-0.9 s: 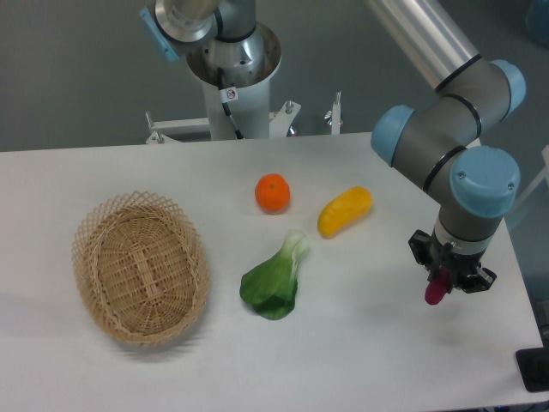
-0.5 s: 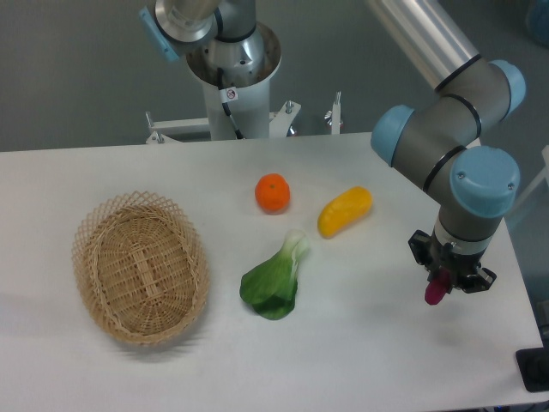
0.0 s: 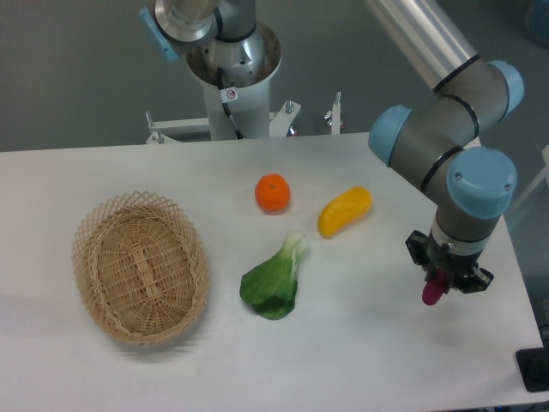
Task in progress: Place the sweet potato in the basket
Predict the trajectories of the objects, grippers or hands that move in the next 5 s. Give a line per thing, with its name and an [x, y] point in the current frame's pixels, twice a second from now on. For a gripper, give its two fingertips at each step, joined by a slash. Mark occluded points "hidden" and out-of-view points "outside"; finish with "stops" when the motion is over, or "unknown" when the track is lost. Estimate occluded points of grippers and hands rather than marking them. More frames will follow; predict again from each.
purple sweet potato: [437, 286] [408, 289] [331, 283] [255, 277] [185, 268] [159, 257] [150, 249] stops
gripper: [445, 286]/[437, 280] [415, 290]/[407, 285] [336, 296]/[329, 291] [233, 295]/[227, 289] [178, 273]/[174, 267] [153, 262]/[150, 257] [150, 271]/[128, 234] [170, 282]/[144, 247] [263, 299]/[226, 267] [366, 291]/[324, 260] [421, 289]/[379, 256]

